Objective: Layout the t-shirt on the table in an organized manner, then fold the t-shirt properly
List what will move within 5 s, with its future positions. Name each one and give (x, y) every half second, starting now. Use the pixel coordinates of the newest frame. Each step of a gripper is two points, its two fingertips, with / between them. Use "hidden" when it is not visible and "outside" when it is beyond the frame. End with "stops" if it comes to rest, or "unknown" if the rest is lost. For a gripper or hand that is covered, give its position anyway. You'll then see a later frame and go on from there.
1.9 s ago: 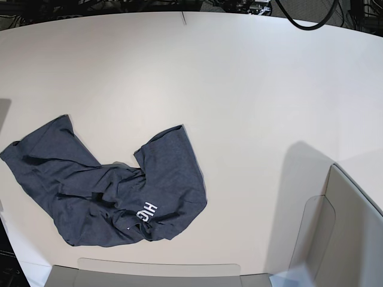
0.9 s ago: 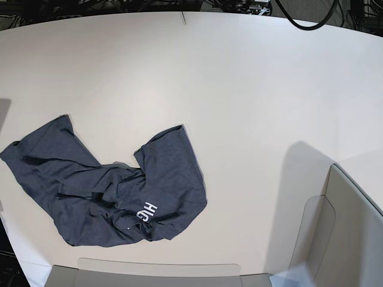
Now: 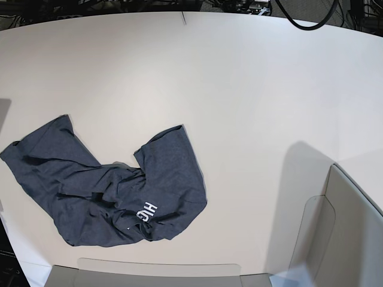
robot's left gripper: (237, 12)/(237, 12) (241, 5)/(241, 5) outside outside outside (249, 16)/(249, 16) (244, 59)/(244, 59) (237, 64)/(237, 64) (237, 73)/(237, 73) (241, 95)/(230, 91) (241, 94)/(230, 90)
robot's right gripper: (137, 1)/(137, 1) (124, 4)/(124, 4) outside outside outside (72, 14)/(72, 14) (81, 28)/(80, 28) (48, 56)/(48, 56) (60, 74)/(60, 74) (93, 153)/(92, 153) (156, 196)/(144, 196)

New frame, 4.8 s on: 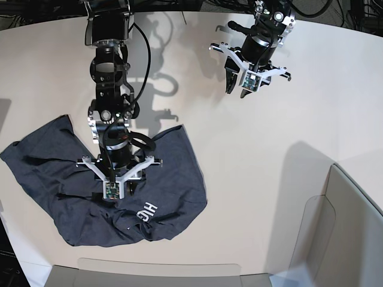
navy blue t-shirt: (109, 188) (109, 188) (109, 188) (109, 188) (109, 188) (109, 188) (109, 188) (111, 180) (110, 170) stops
robot's left gripper: (241, 94)/(230, 90) (241, 94)/(230, 90) (241, 94)/(230, 90) (240, 94)/(229, 91) (240, 94)/(229, 91) (240, 94)/(229, 91) (240, 94)/(229, 90) (244, 95)/(236, 92) (269, 101)/(261, 100) (273, 103)/(264, 103) (254, 126)/(245, 126)
robot's right gripper: (130, 187)/(118, 186) (171, 193)/(160, 195) (174, 187)/(164, 190) (180, 181)/(171, 185) (190, 185)/(181, 190) (199, 172)/(191, 177) (188, 173)/(179, 177) (188, 157)/(188, 157) (175, 102)/(174, 102) (191, 114)/(183, 116) (130, 181)/(114, 178)

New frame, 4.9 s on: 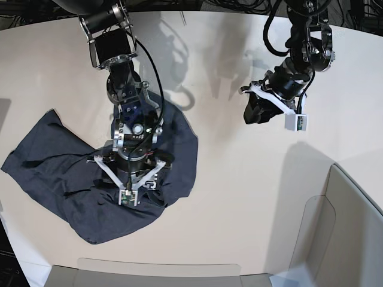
navy blue t-shirt: (112, 169) (112, 169) (112, 169) (112, 169) (112, 169) (112, 169) (112, 169) (111, 169) (108, 168) (108, 166) (126, 151)
robot's left gripper: (255, 120)/(246, 120) (251, 126)/(243, 125) (251, 122)/(242, 122) (251, 122)/(242, 122) (235, 133)/(228, 134) (216, 146)/(210, 150) (210, 149)/(204, 153) (185, 145)/(179, 149) (174, 146)/(173, 146) (182, 140)/(181, 140) (224, 136)/(223, 136)
robot's right gripper: (139, 177)/(122, 175) (92, 172)/(85, 160) (105, 200)/(98, 188) (111, 192)/(105, 180) (110, 190)/(110, 189) (102, 197)/(102, 196) (115, 217)/(114, 216) (112, 218)/(112, 218) (108, 218)/(108, 217) (105, 217)/(105, 216) (145, 242)/(145, 242)

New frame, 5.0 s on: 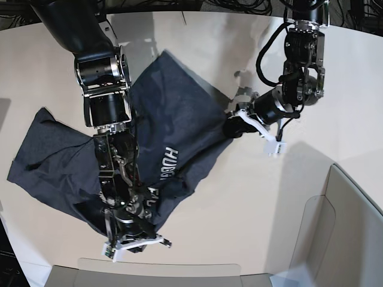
navy blue t-shirt: (126, 151) (178, 162) (263, 212) (298, 157) (296, 125) (300, 114) (336, 104) (311, 106) (277, 91) (263, 82) (259, 82)
robot's left gripper: (224, 136)/(223, 136) (310, 150)/(309, 150) outside outside outside outside outside (297, 180)/(296, 179) (153, 81)/(153, 80) (142, 67)/(138, 58) (166, 104)/(160, 94)
robot's right gripper: (145, 242)/(145, 242) (187, 278)/(187, 277) outside (182, 208)/(182, 208) (90, 212)/(90, 211) (197, 242)/(196, 242) (178, 236)/(177, 236) (137, 207)/(136, 206) (116, 201)/(116, 201) (118, 200)/(118, 200) (177, 187)/(172, 186)

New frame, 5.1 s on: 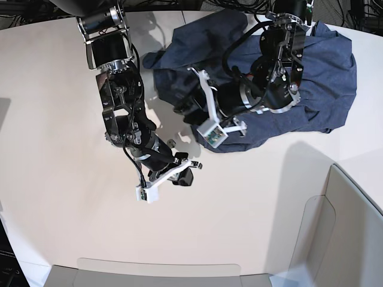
navy blue t-shirt: (258, 82) (258, 82) (258, 82) (218, 100) (182, 110) (182, 110) (182, 110) (177, 121) (171, 123) stops
robot's left gripper: (182, 117)/(175, 108) (218, 124)/(210, 119) (238, 126)/(230, 121) (253, 129)/(245, 125) (252, 124)/(245, 120) (259, 122)/(251, 119) (277, 116)/(270, 114) (280, 104)/(272, 101) (306, 78)/(296, 77) (266, 60)/(256, 59) (256, 57)/(247, 57)
robot's right gripper: (188, 179)/(184, 178) (190, 136)/(186, 136) (198, 112)/(196, 112) (139, 144)/(139, 144) (83, 164)/(83, 164) (97, 168)/(97, 168) (118, 108)/(118, 108) (94, 115)/(94, 115) (81, 121)/(81, 121) stops

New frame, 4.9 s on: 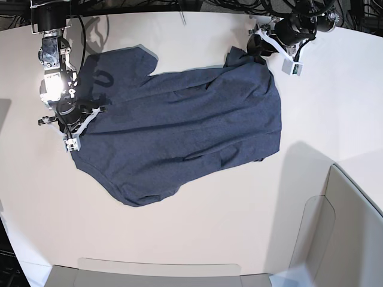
navy blue t-shirt: (169, 123) (168, 125) (168, 125) (166, 130) (164, 135) (166, 130) (154, 124) (149, 122) (146, 122) (135, 122) (132, 121)
robot's left gripper: (261, 54)/(252, 53) (240, 63)/(238, 63) (279, 75)/(278, 75) (297, 91)/(296, 91) (312, 144)/(311, 144) (277, 68)/(275, 66) (319, 81)/(300, 73) (322, 121)/(300, 120) (299, 128)/(298, 128) (271, 121)/(271, 121) (239, 127)/(229, 125)
robot's right gripper: (82, 121)/(82, 121) (82, 121)/(82, 121) (80, 120)/(80, 120) (75, 119)/(75, 119) (74, 119)/(74, 119) (73, 118)/(73, 118) (60, 114)/(60, 114) (80, 140)/(80, 140) (101, 125)/(101, 125) (84, 120)/(84, 120) (87, 119)/(87, 119)

